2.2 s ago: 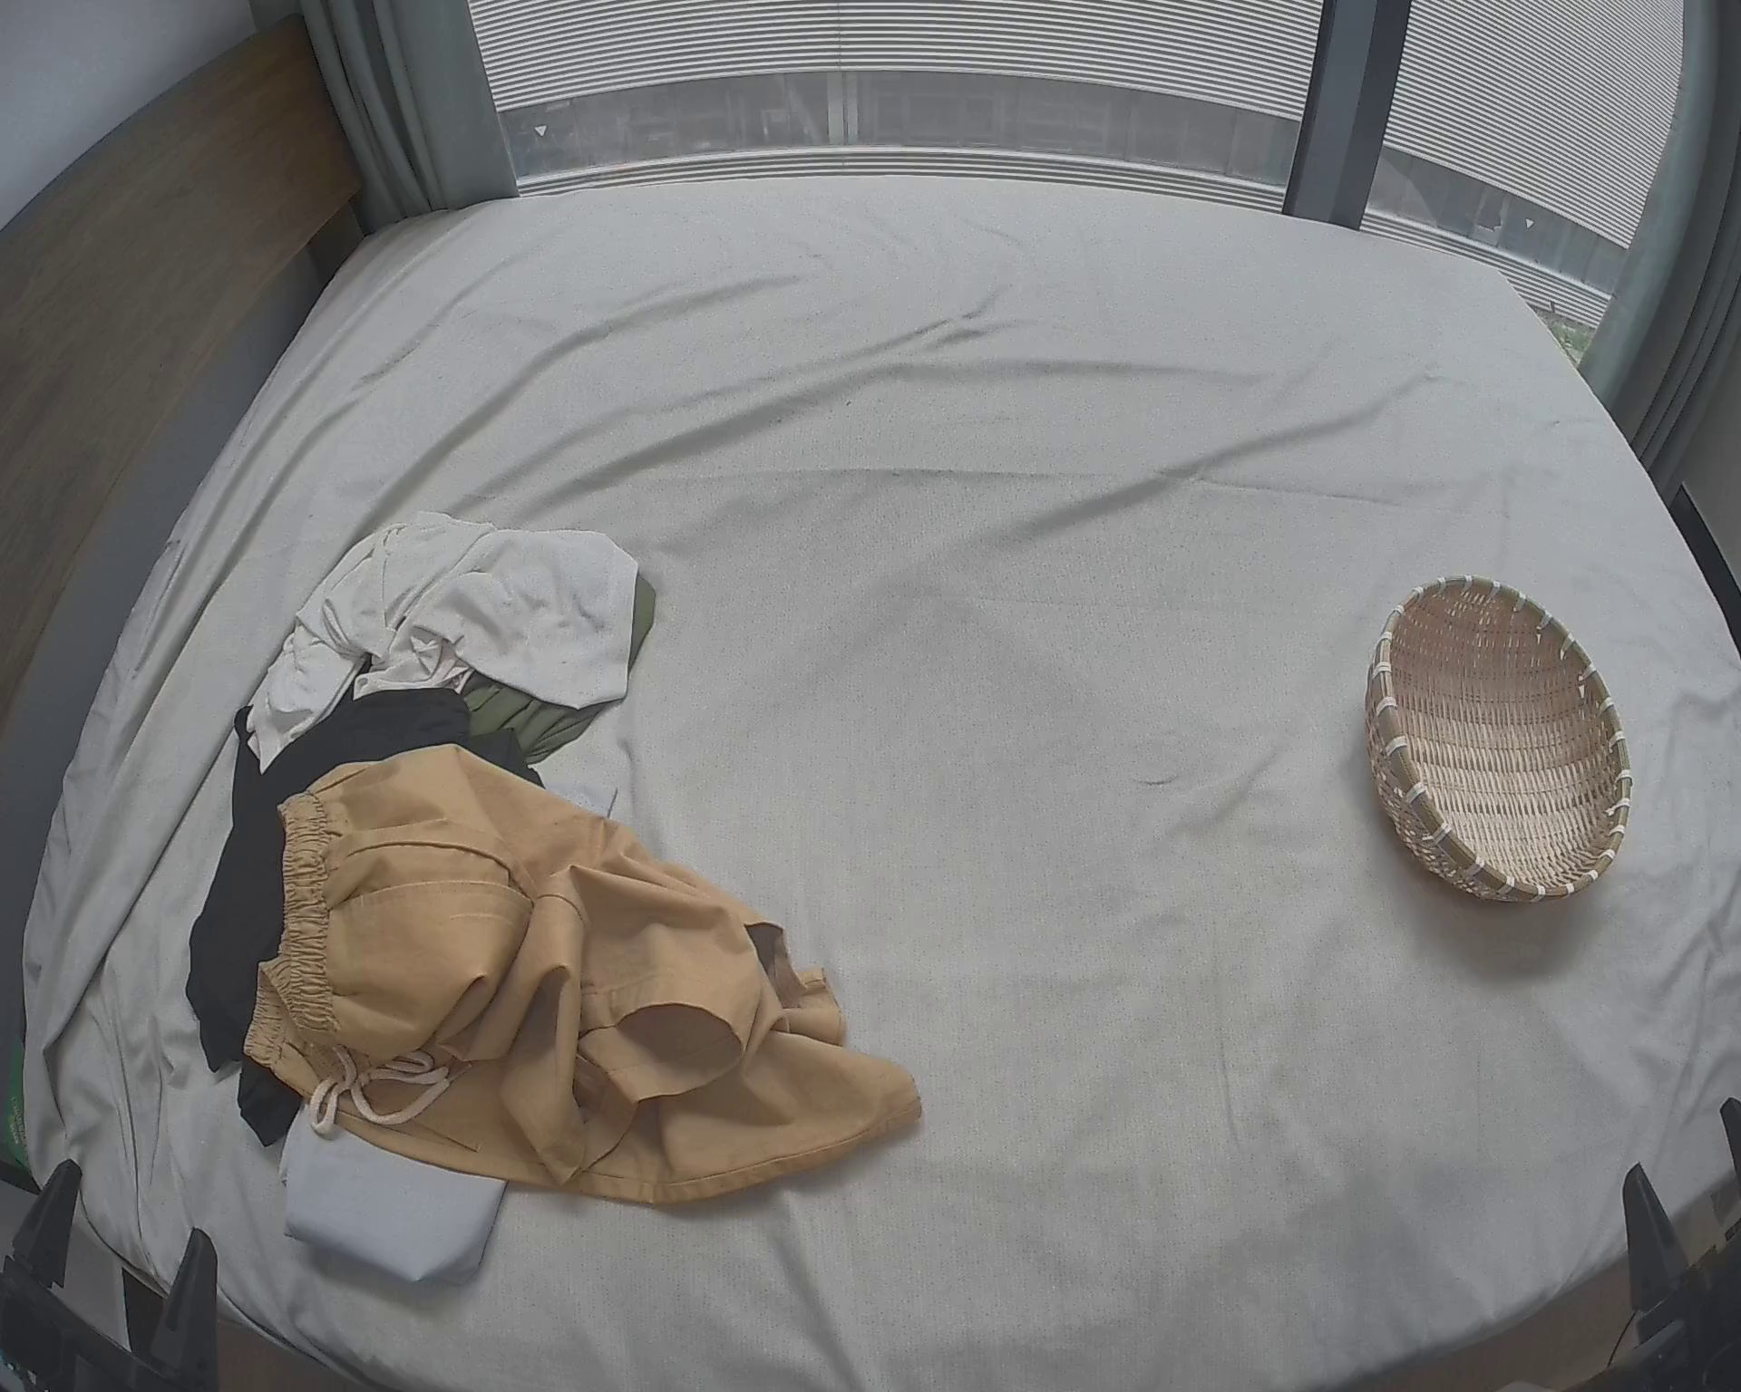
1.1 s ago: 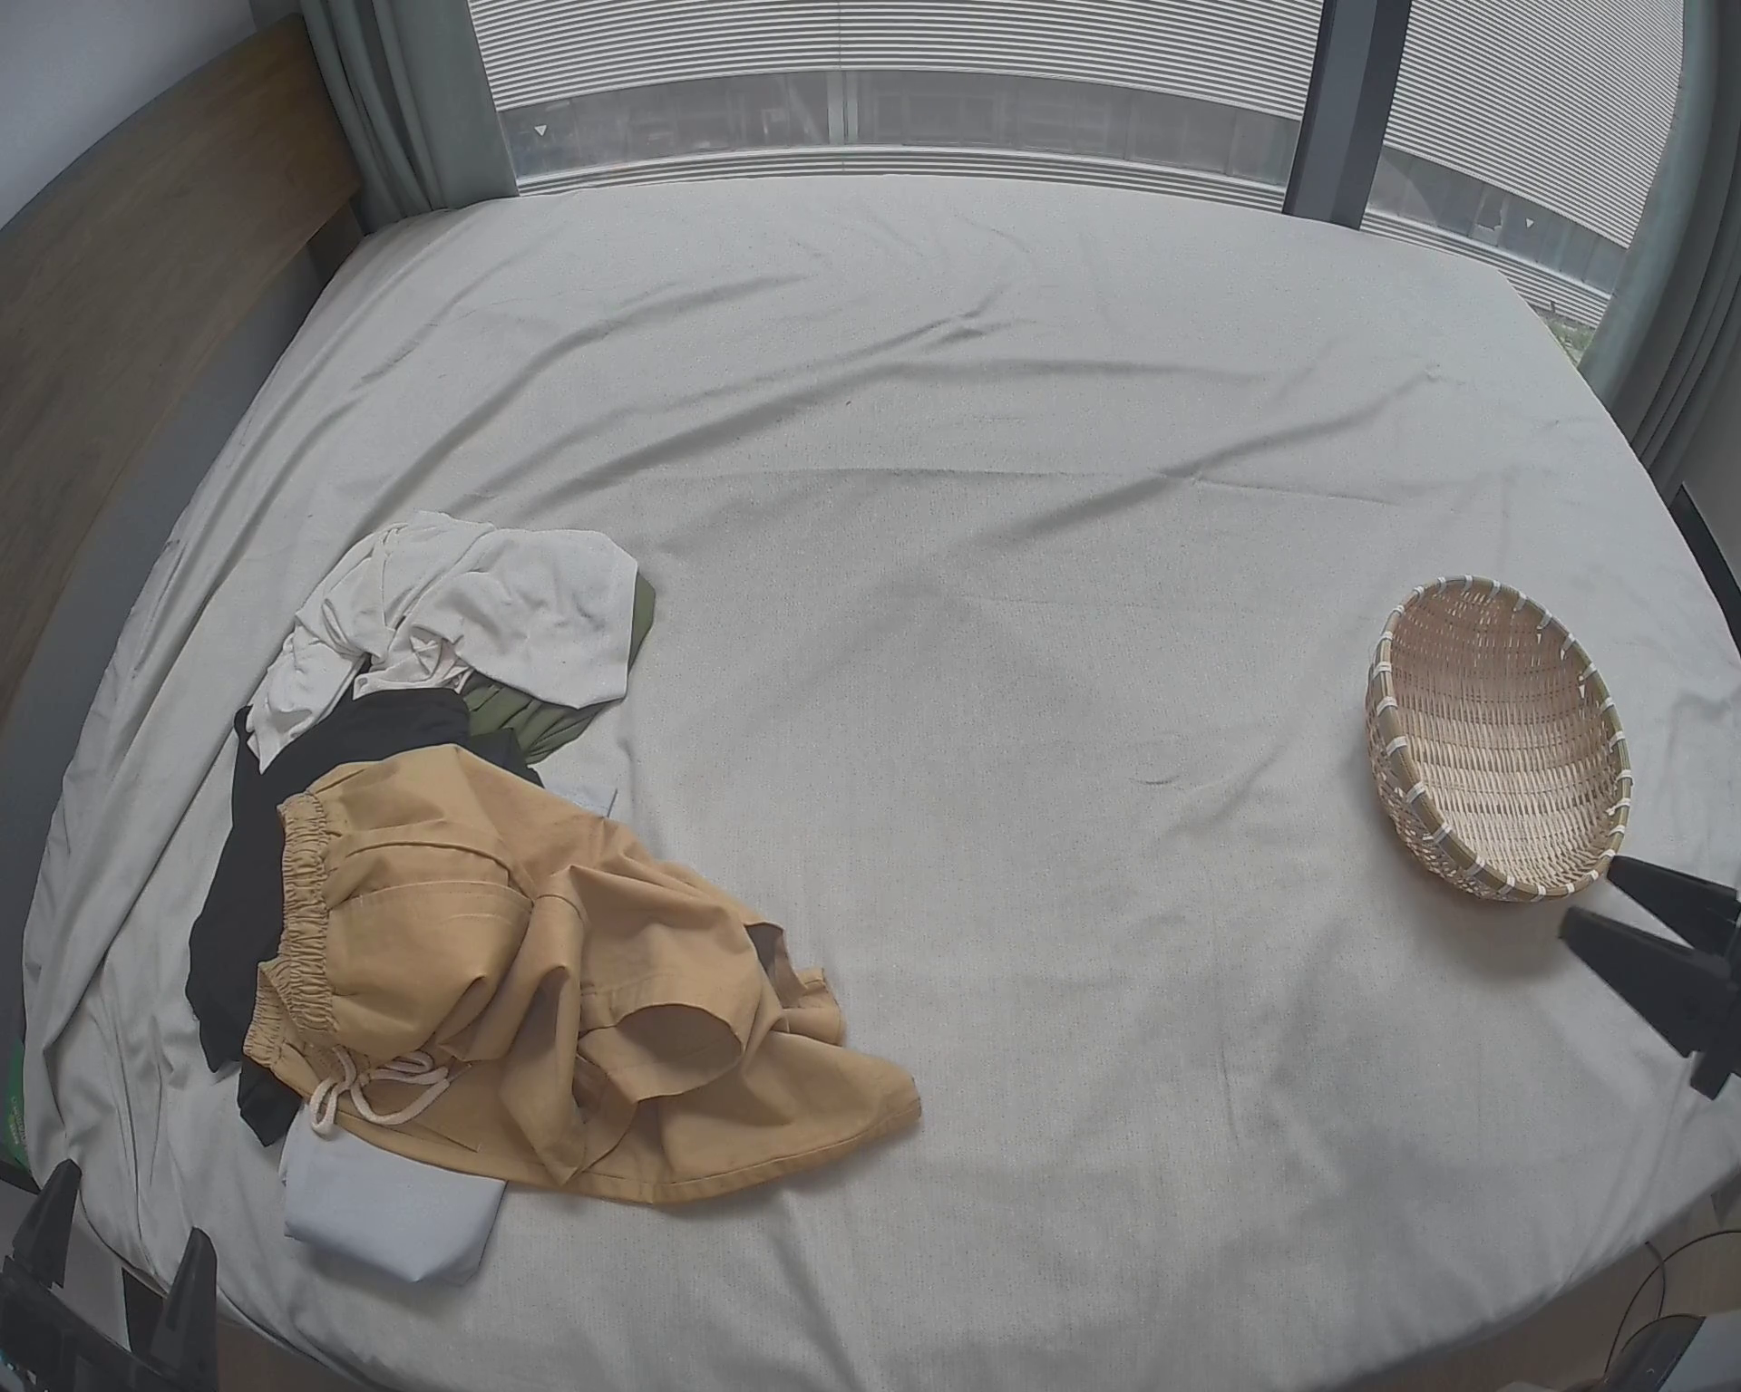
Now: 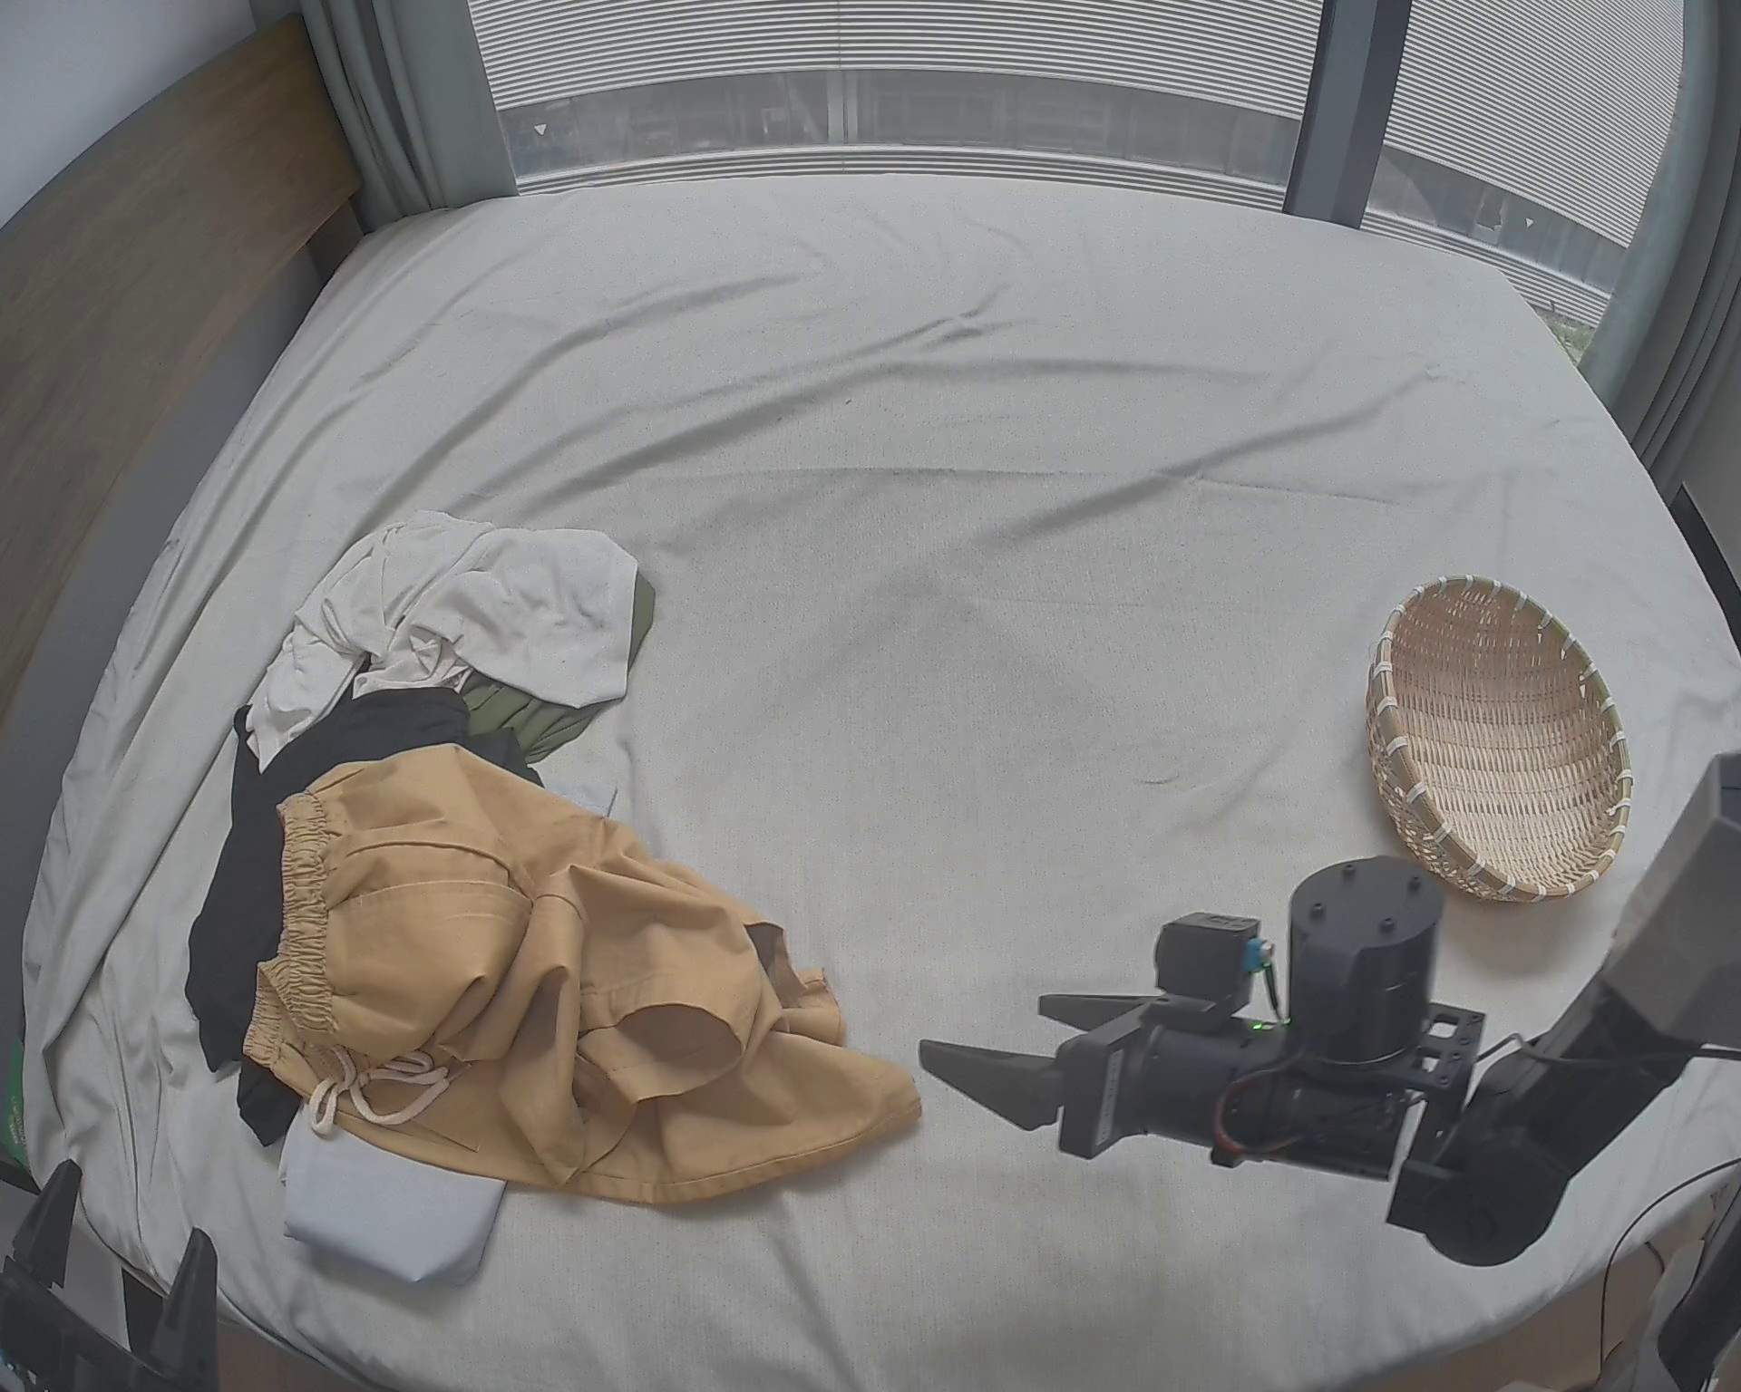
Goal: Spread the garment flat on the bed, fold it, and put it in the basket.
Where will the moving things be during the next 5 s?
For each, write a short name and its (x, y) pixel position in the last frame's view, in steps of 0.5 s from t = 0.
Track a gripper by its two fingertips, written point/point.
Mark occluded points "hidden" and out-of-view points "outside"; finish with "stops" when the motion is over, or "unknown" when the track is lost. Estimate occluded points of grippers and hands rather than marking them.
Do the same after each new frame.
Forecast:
tan drawstring shorts: (555, 990) (555, 990) (555, 990) (555, 990) (557, 990) (560, 990) (559, 990) (559, 990) (637, 1009) (732, 1034) (820, 1054)
robot's right gripper: (914, 1044)/(1032, 1000) (817, 1117)/(934, 1073) (769, 1105)/(884, 1064) (777, 1064)/(890, 1031) (842, 1025)/(846, 1024) (871, 1043)/(879, 1040) (765, 1068)/(884, 1026) (810, 1061)/(816, 1059) (933, 1069)/(939, 1067) (1056, 1070)/(1061, 1067) (1184, 1053)/(1189, 1051)

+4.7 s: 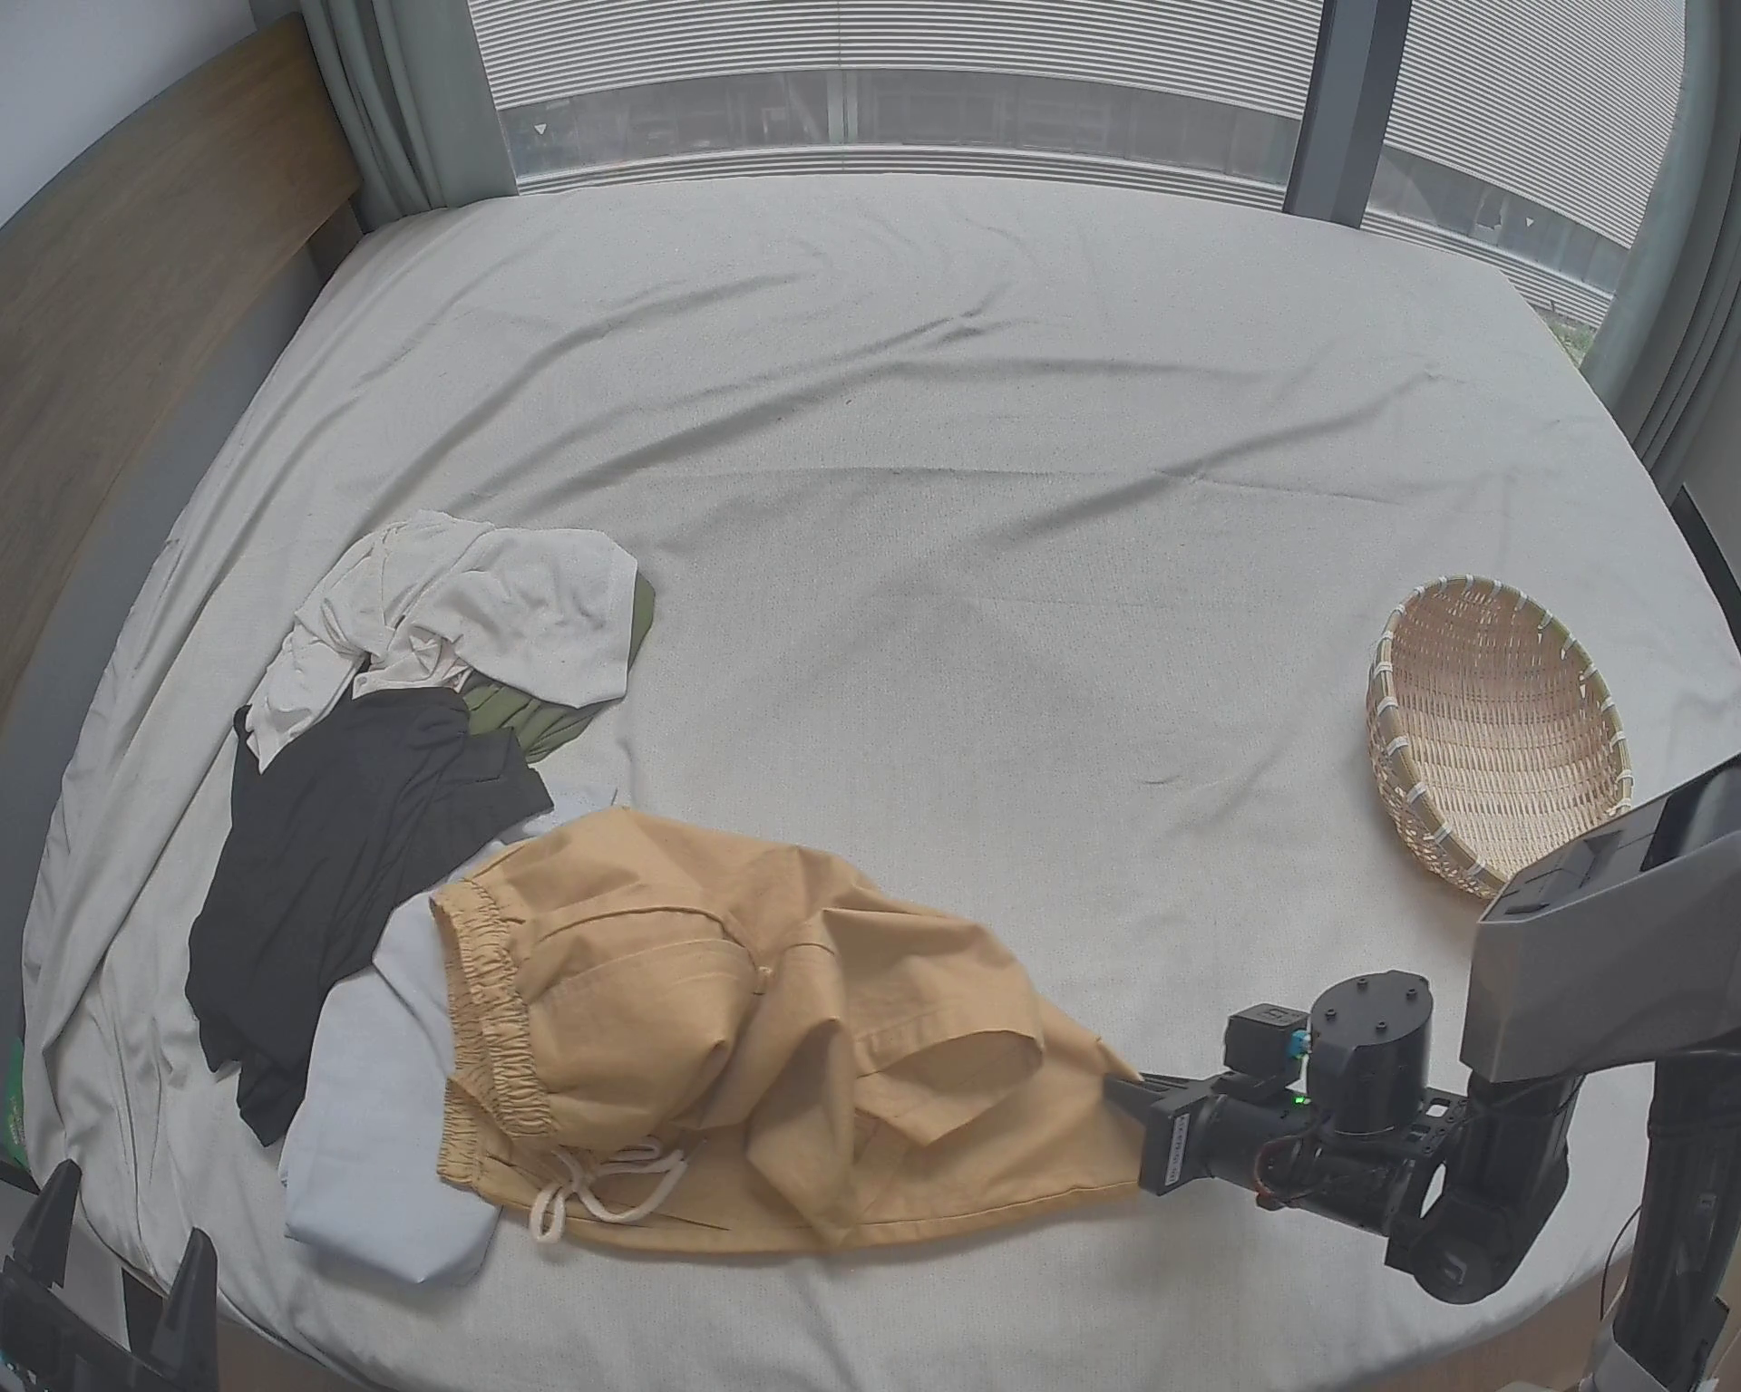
tan drawstring shorts: (770, 1044) (854, 1060) (914, 1070) (968, 1078) (981, 1079) stops
robot's left gripper: (75, 1163)/(197, 1232) (75, 1163)/(198, 1232) (75, 1163)/(198, 1232) (75, 1162)/(198, 1232) (80, 1164)/(204, 1238) (34, 1119)/(152, 1210) (103, 1013)/(166, 1092) (329, 987)/(436, 1014) (524, 1013)/(645, 1010) (659, 1067)/(783, 1049) (733, 1062)/(856, 1025)
robot's right gripper: (1124, 1075)/(1130, 1073) (1212, 1047)/(1217, 1046) (1258, 1071)/(1263, 1069) (1316, 1060)/(1321, 1059) (1275, 1038)/(1366, 1025) (1267, 957)/(1369, 932) (1165, 1009)/(1266, 983) (1117, 1050)/(1221, 1023) (1119, 1043)/(1223, 1019) (1135, 1024)/(1237, 1006) (1147, 1013)/(1248, 998)

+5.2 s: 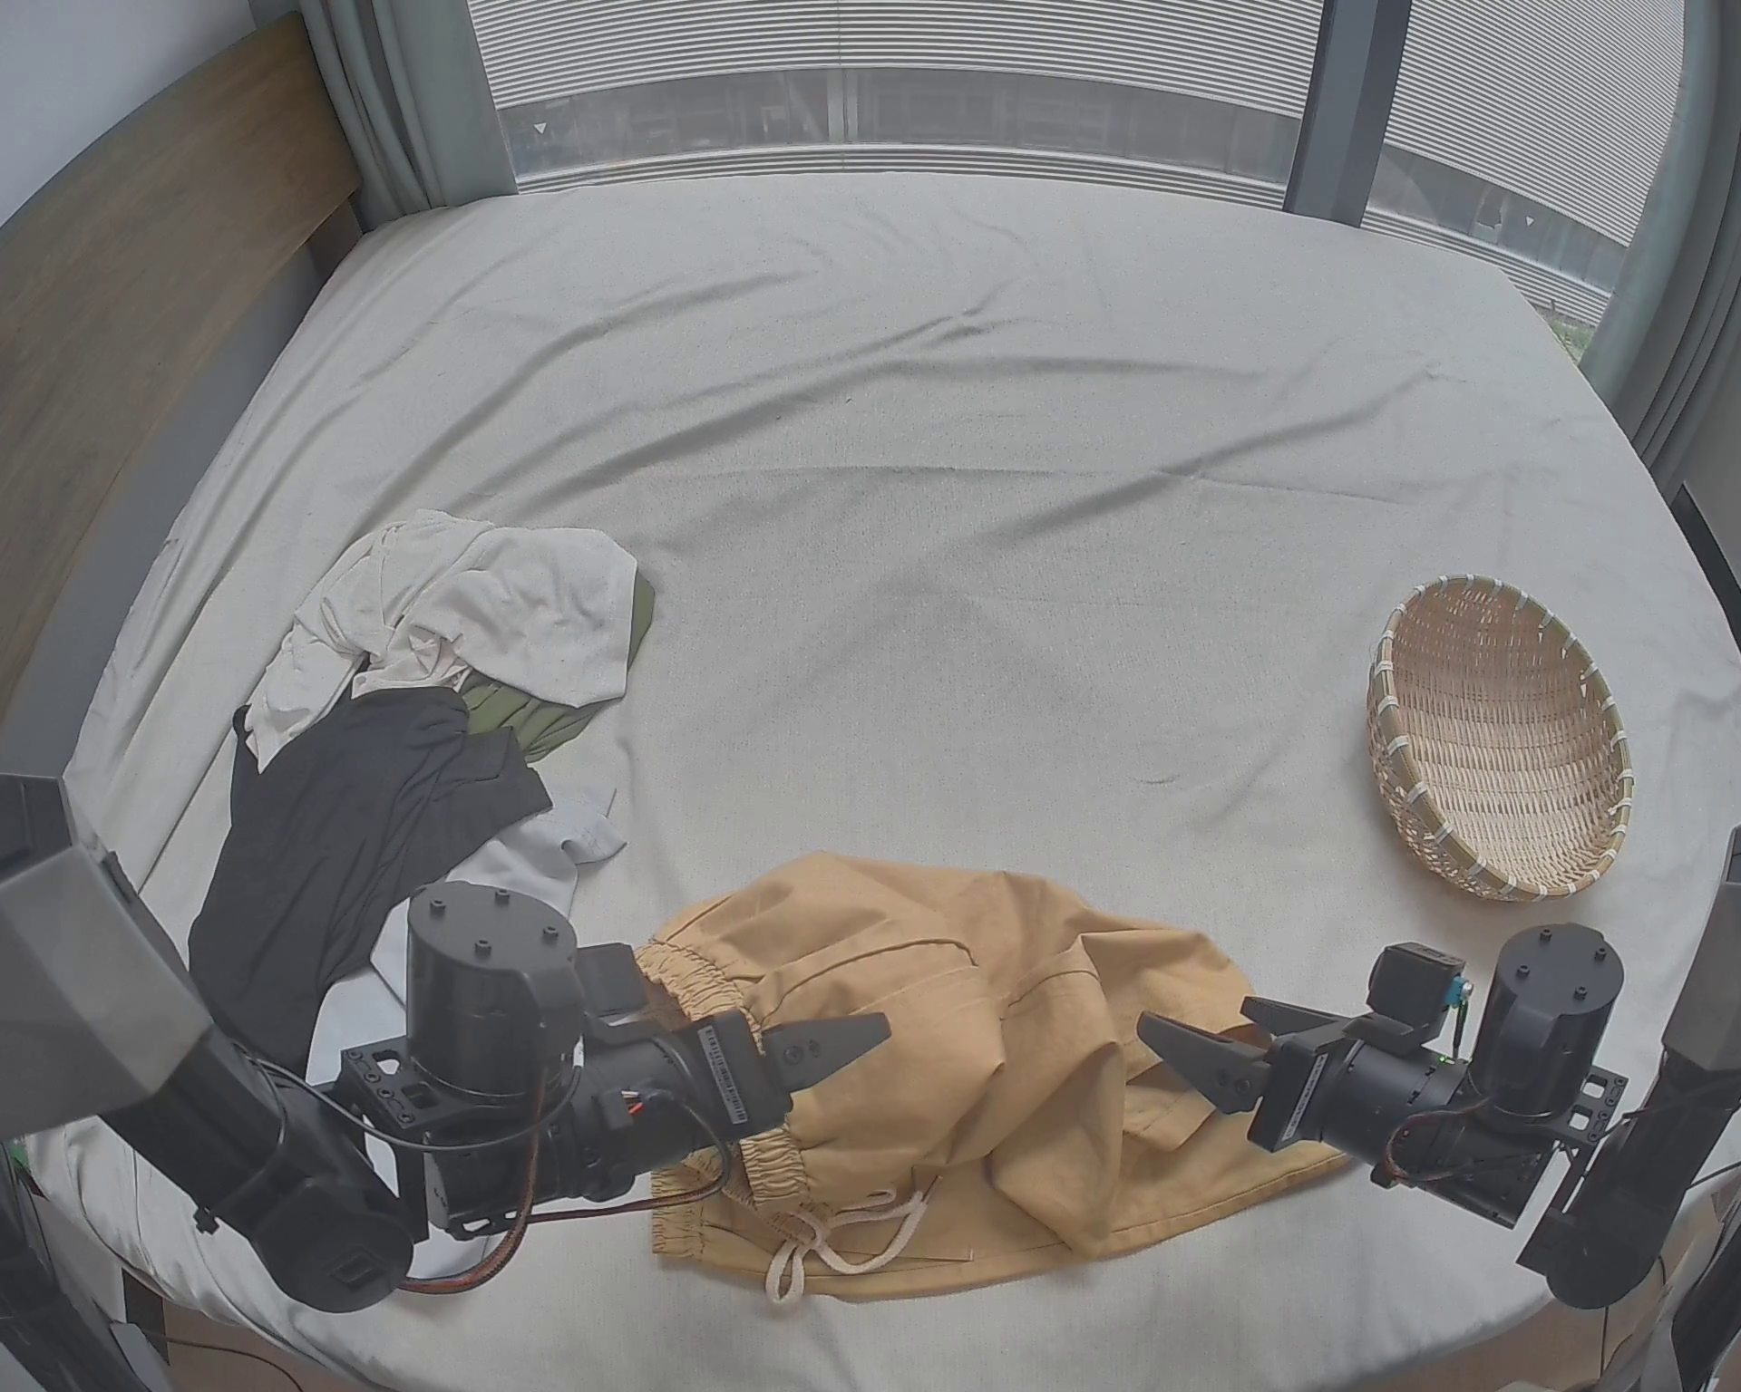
robot's left gripper: (765, 1063)/(886, 1018) (782, 1036)/(894, 983) (823, 989)/(829, 986) (780, 902)/(786, 899) (765, 918)/(771, 914) stops
robot's right gripper: (1149, 1011)/(1250, 996) (1156, 1007)/(1256, 993) (1153, 1011)/(1253, 996) (1127, 1043)/(1227, 1032) (1126, 1026)/(1220, 1045) (1156, 998)/(1193, 1011) (1204, 976)/(1207, 978) (1225, 952)/(1228, 954) (1142, 979)/(1226, 1017) (1097, 982)/(1184, 1016) (1135, 1001)/(1139, 1002)

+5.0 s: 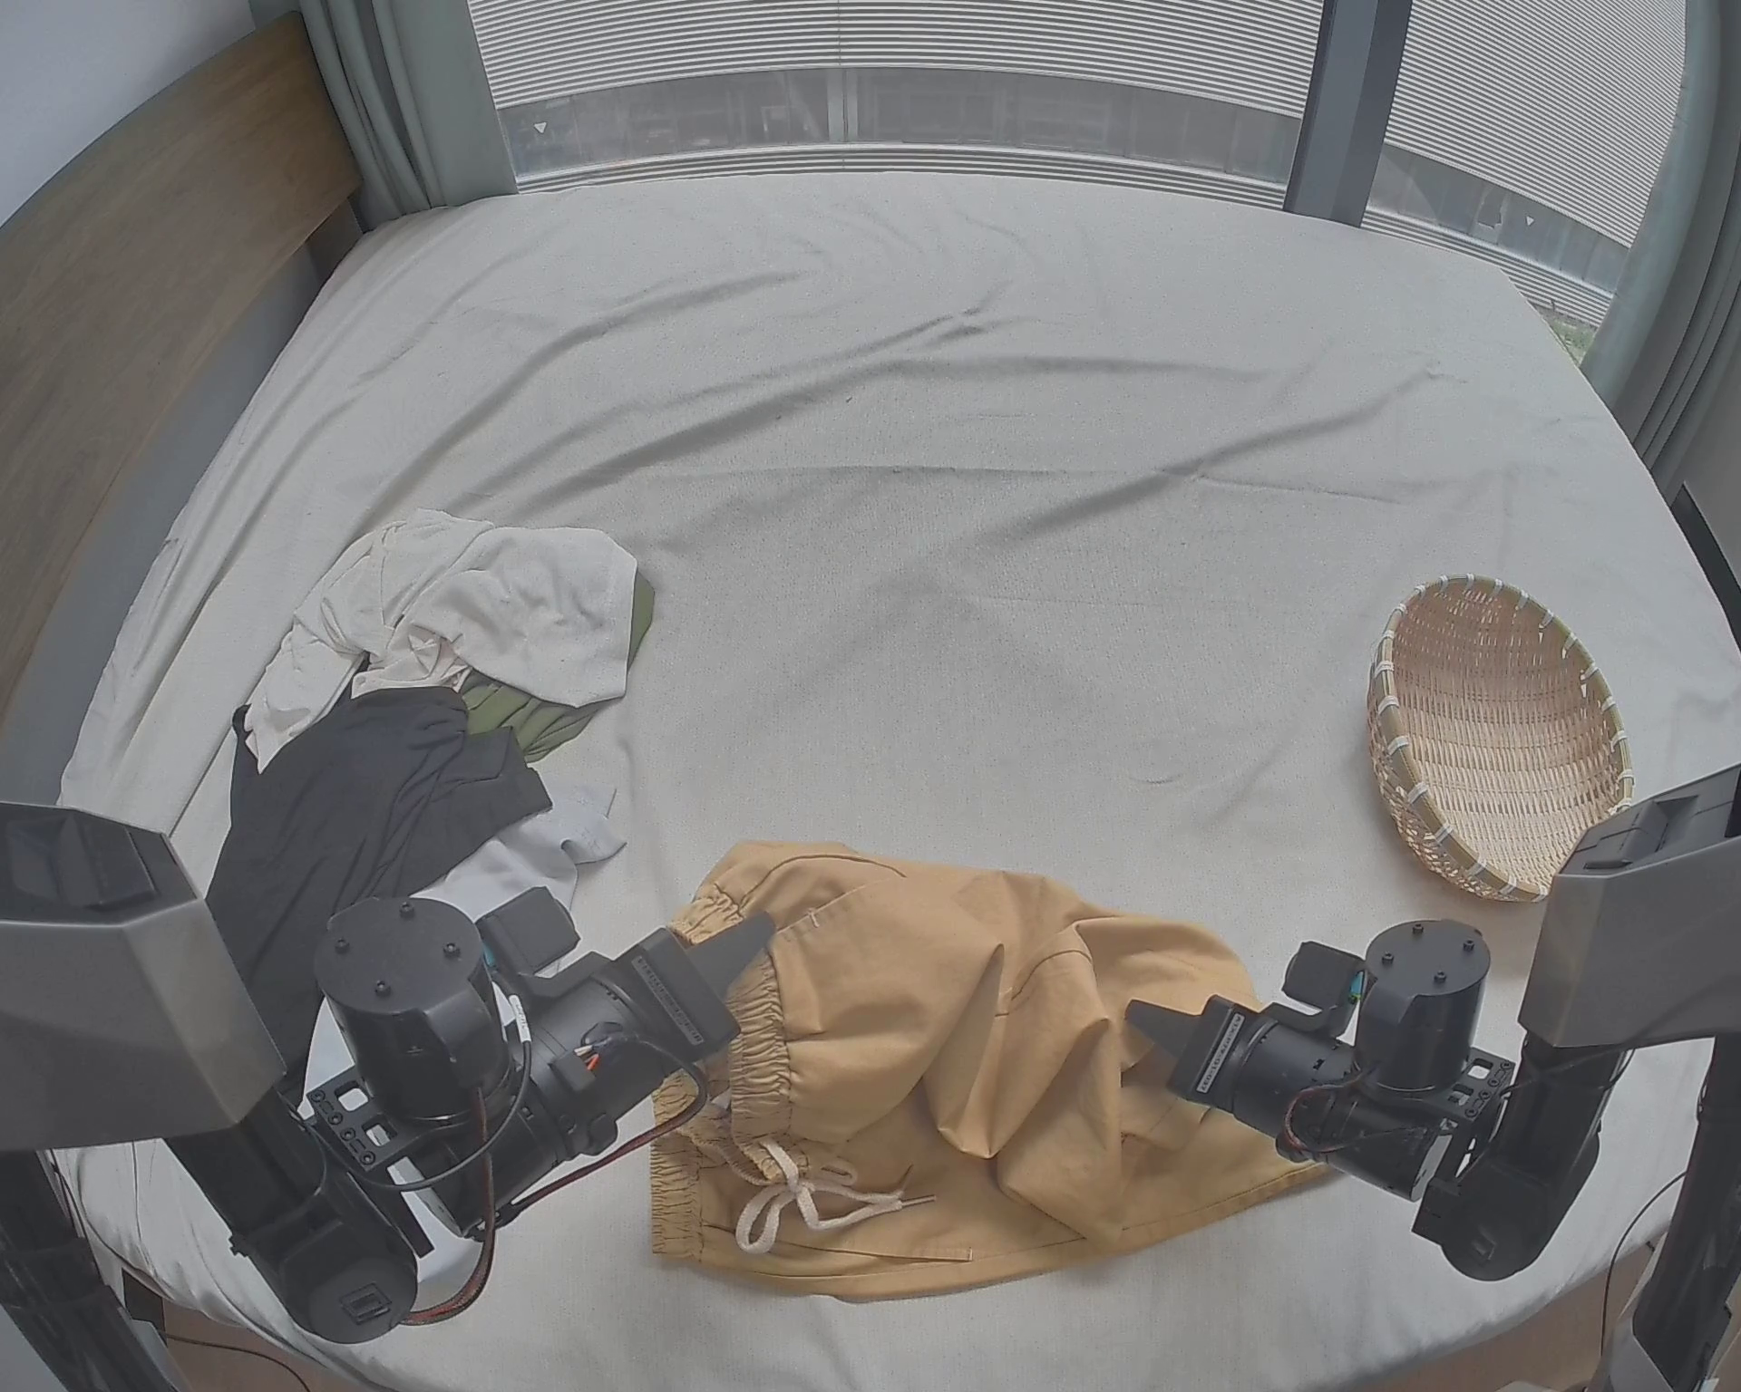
robot's left gripper: (760, 924)/(765, 921) (755, 923)/(760, 920) (755, 931)/(760, 928) (754, 931)/(760, 928) (753, 928)/(759, 925) (752, 926)/(757, 922) (743, 921)/(749, 918) (740, 920)/(745, 917) (739, 919)/(744, 915) (736, 914)/(742, 911) (726, 831)/(731, 827)
robot's right gripper: (1135, 1001)/(1139, 1002) (1226, 903)/(1229, 905) (1199, 925)/(1236, 957) (1120, 968)/(1191, 1011) (1071, 990)/(1141, 1033) (1100, 942)/(1156, 996) (1182, 941)/(1184, 943) (1184, 938)/(1194, 950) (1130, 886)/(1184, 944) (1156, 922)/(1160, 926) (1221, 889)/(1224, 891)

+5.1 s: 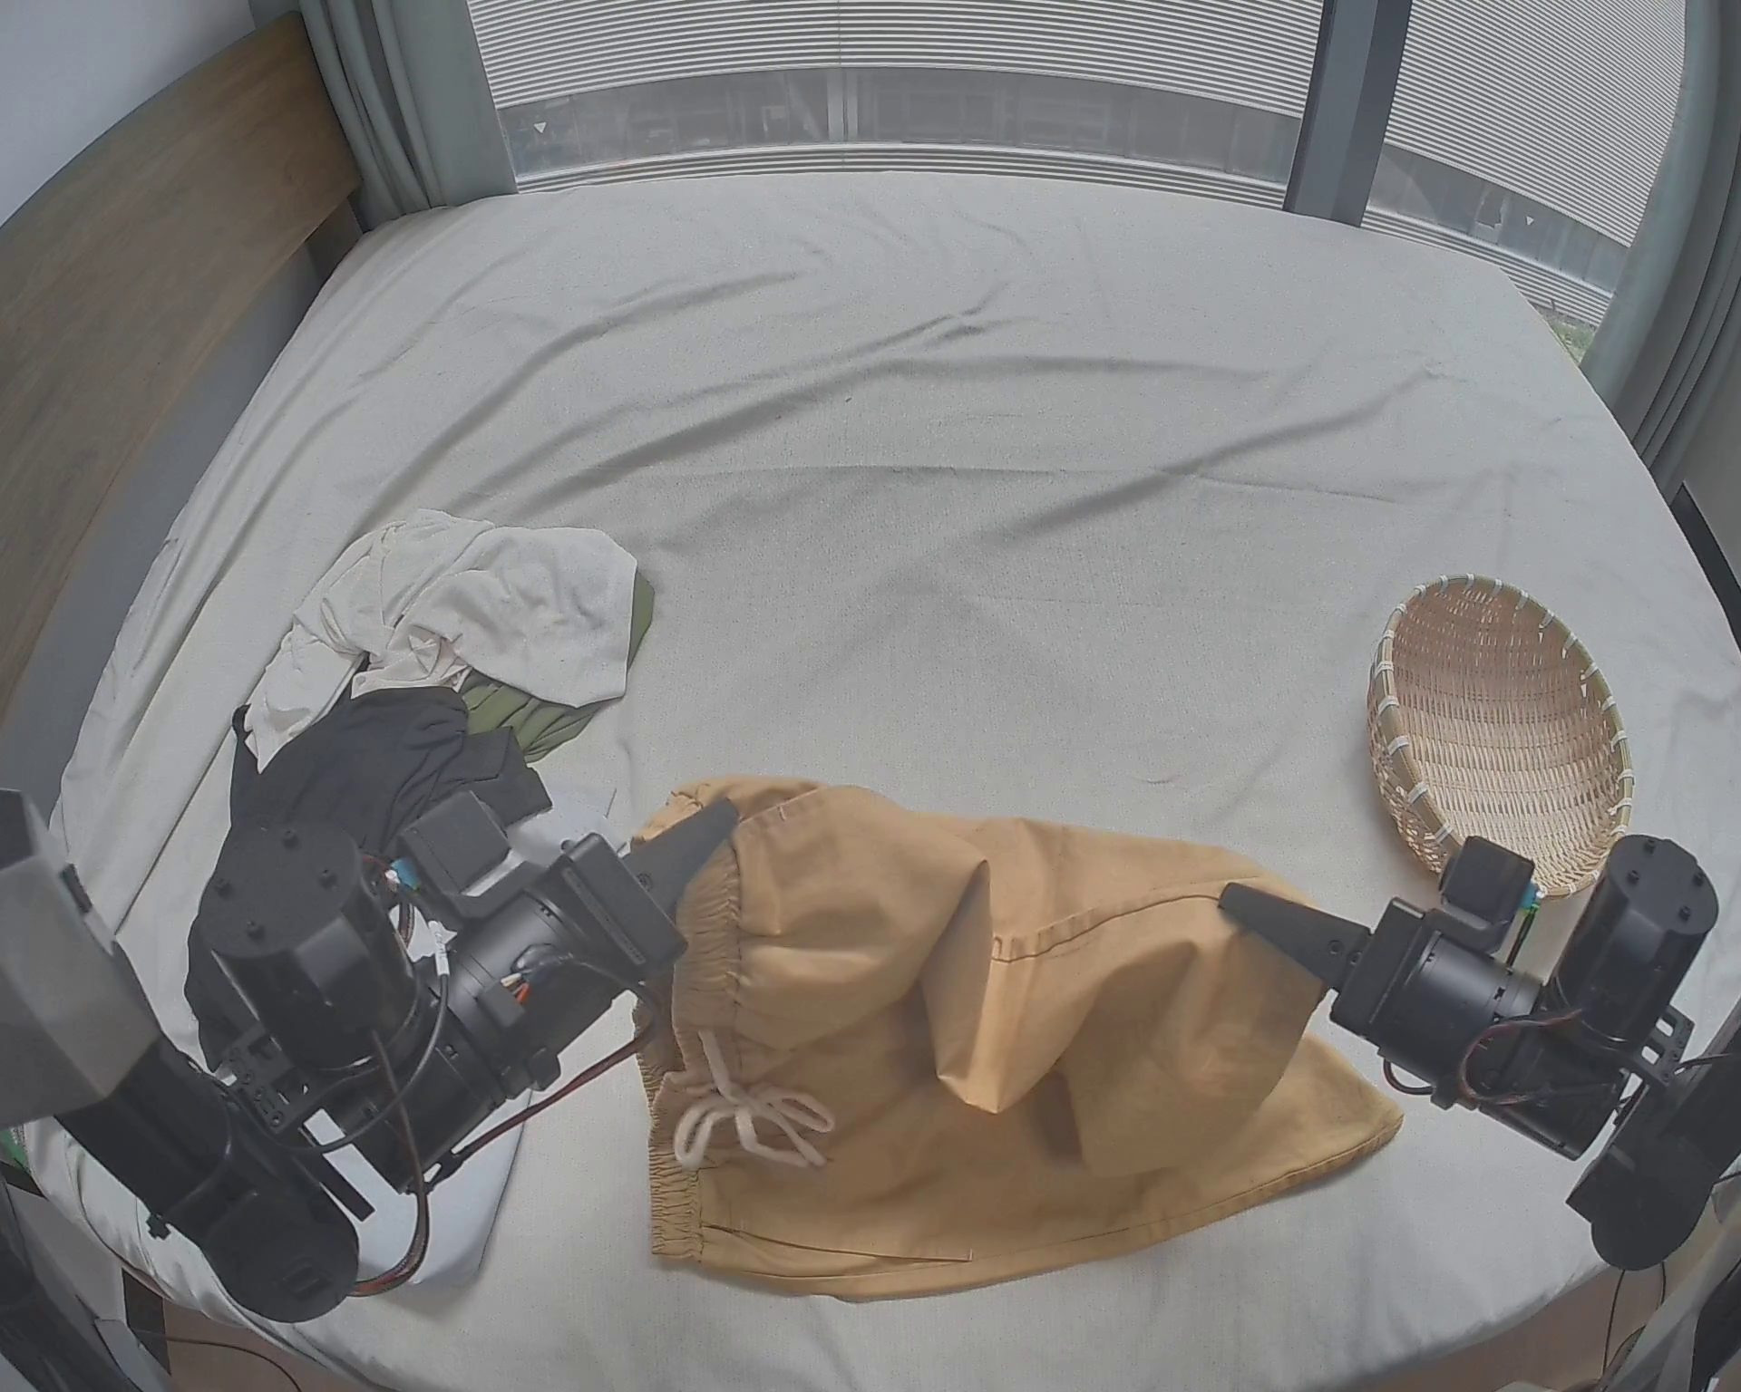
tan drawstring shorts: (990, 1036) (989, 1009) (987, 992) (988, 980) (990, 970) (987, 952) (983, 941) (978, 941) (976, 940) (974, 938) (970, 912)
robot's left gripper: (720, 801)/(725, 797) (688, 758)/(694, 755) (635, 757)/(641, 755) (589, 740)/(595, 738) (595, 738)/(600, 736) (544, 720)/(548, 718) (520, 718)/(524, 717) (500, 720)/(504, 719) (499, 726)/(503, 725) (490, 727)/(494, 726) (500, 675)/(504, 673)
robot's right gripper: (1241, 881)/(1244, 884) (1321, 822)/(1323, 824) (1359, 796)/(1361, 798) (1411, 773)/(1412, 775) (1449, 737)/(1450, 739) (1491, 713)/(1492, 715) (1495, 712)/(1496, 714) (1492, 704)/(1493, 707) (1494, 703)/(1495, 705) (1495, 701)/(1496, 703) (1481, 650)/(1482, 652)

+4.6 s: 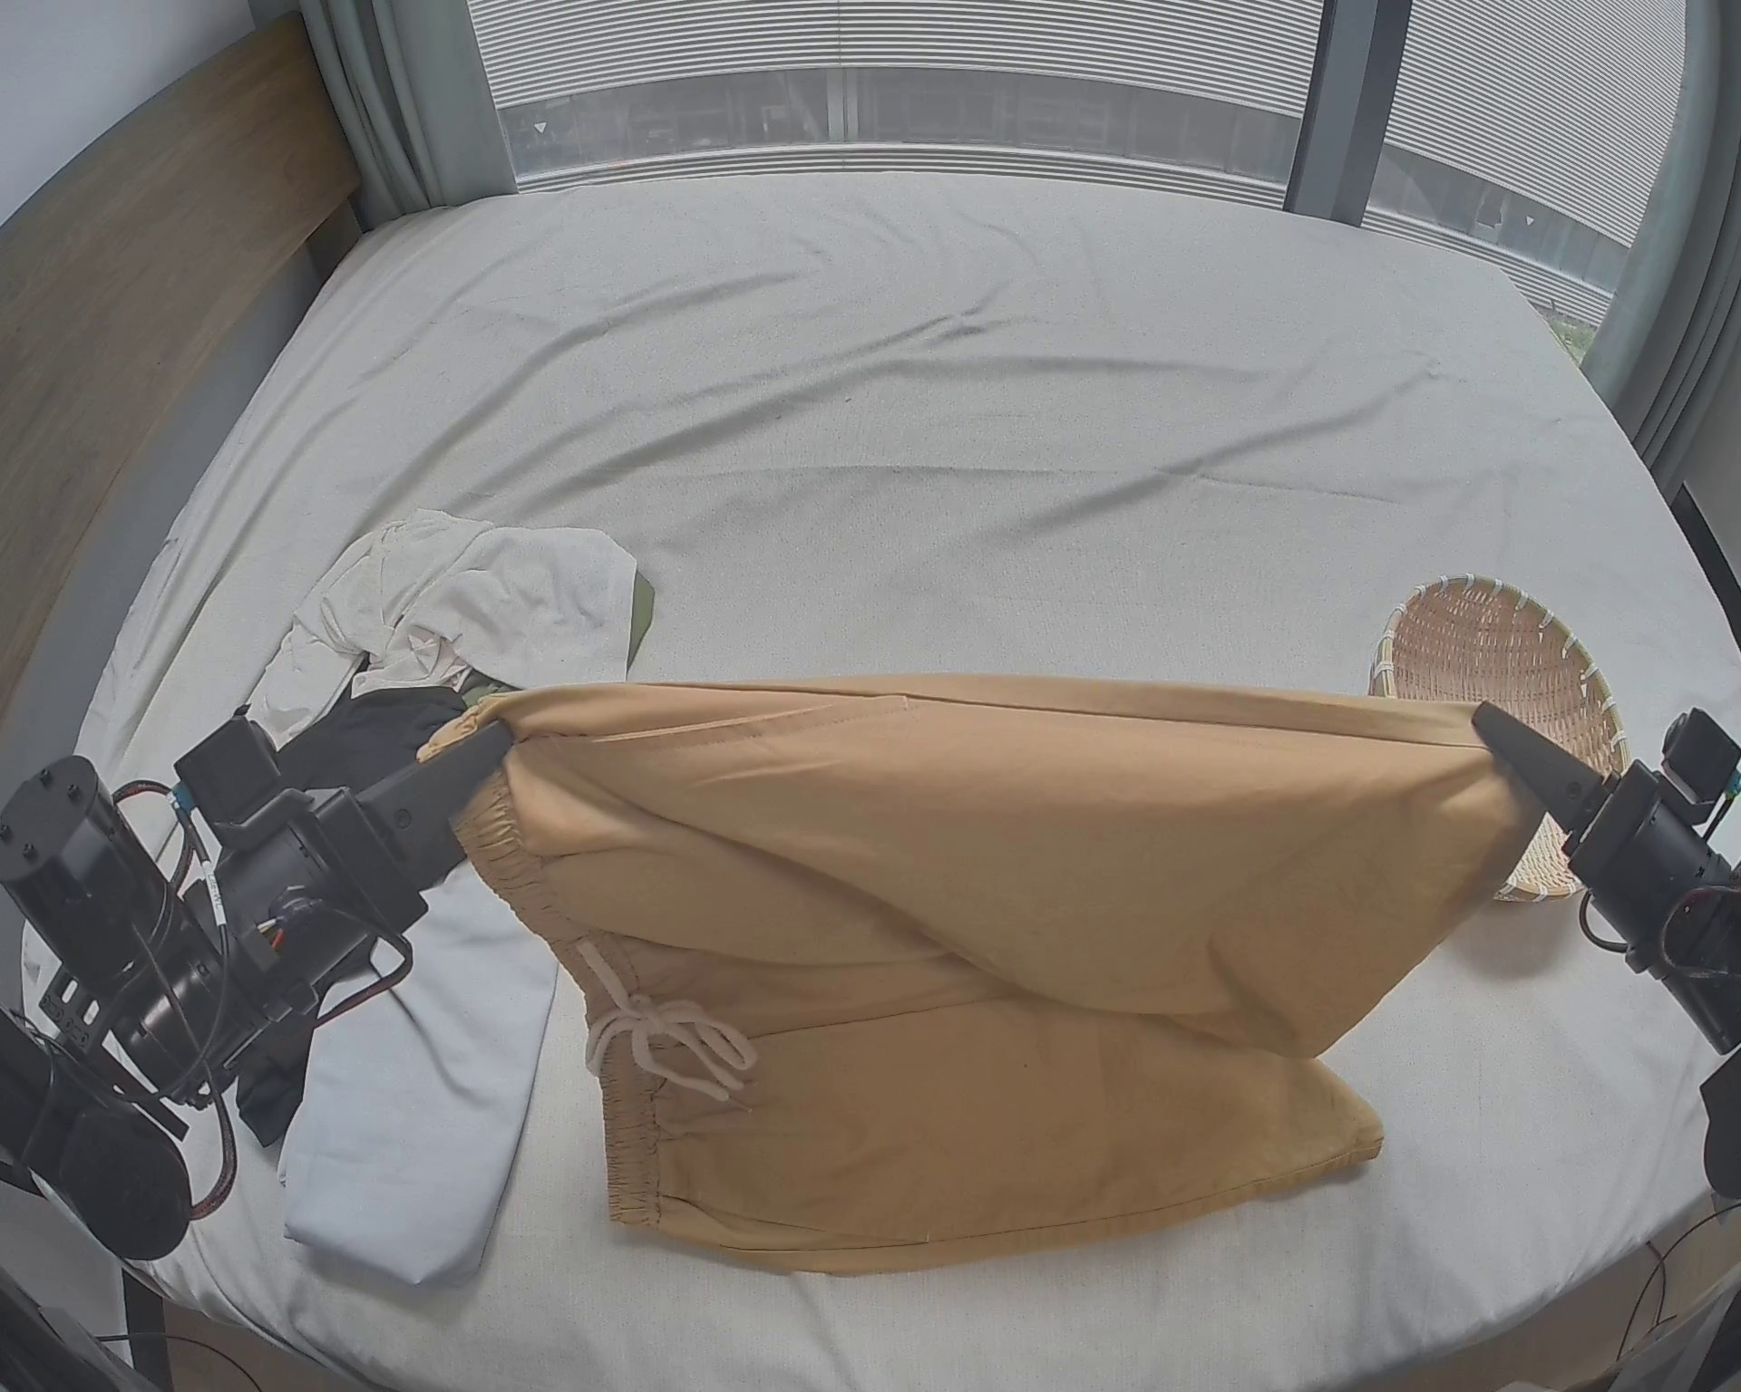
tan drawstring shorts: (974, 938) (969, 905) (966, 886) (966, 879) (959, 875) (952, 879) (941, 891) (928, 907) (921, 916) stops
robot's left gripper: (485, 726)/(490, 726) (506, 645)/(510, 643) (565, 614)/(570, 611) (592, 579)/(597, 577) (608, 587)/(613, 585) (611, 587)/(616, 585) (584, 588)/(659, 553) (564, 599)/(651, 552) (549, 673)/(638, 627) (515, 726)/(604, 681) (502, 729)/(591, 687)
robot's right gripper: (1495, 702)/(1496, 704) (1467, 630)/(1468, 632) (1393, 591)/(1395, 594) (1357, 570)/(1359, 572) (1330, 571)/(1332, 573) (1297, 576)/(1300, 578) (1277, 547)/(1325, 575) (1275, 578)/(1329, 610) (1279, 724)/(1338, 748) (1259, 821)/(1327, 842) (1232, 812)/(1303, 836)

